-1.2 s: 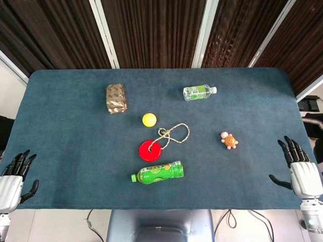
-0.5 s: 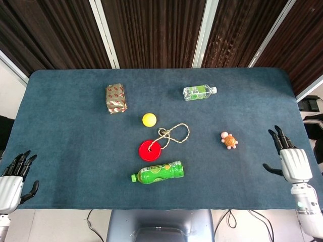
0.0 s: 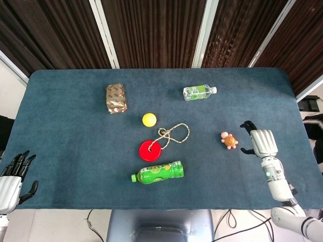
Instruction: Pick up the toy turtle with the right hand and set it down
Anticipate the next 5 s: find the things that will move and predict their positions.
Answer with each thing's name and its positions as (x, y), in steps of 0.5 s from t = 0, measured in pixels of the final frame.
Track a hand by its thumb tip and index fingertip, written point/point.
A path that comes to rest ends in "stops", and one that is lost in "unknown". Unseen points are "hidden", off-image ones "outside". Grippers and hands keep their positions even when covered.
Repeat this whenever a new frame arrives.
pink and orange toy turtle: (229, 140) (229, 140) (231, 144) (235, 149) (239, 147) (236, 137) (237, 136) (237, 136) (237, 137) (237, 138) (234, 140)
right robot hand: (241, 149)/(240, 127) (229, 149)/(228, 131) (227, 151)/(229, 139) (227, 149)/(234, 145) (229, 145)/(237, 144) (232, 152)/(233, 124) (243, 150)/(244, 125) (243, 145)/(244, 126) (236, 143)/(238, 129) (236, 143)/(238, 134) (234, 146)/(236, 137)

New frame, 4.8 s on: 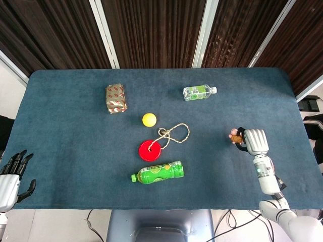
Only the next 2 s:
pink and orange toy turtle: (236, 138) (230, 140) (225, 138) stops
right robot hand: (236, 143)/(238, 135) (233, 152)/(234, 134) (239, 162)/(241, 131) (257, 169)/(263, 136) (276, 175)/(286, 141)

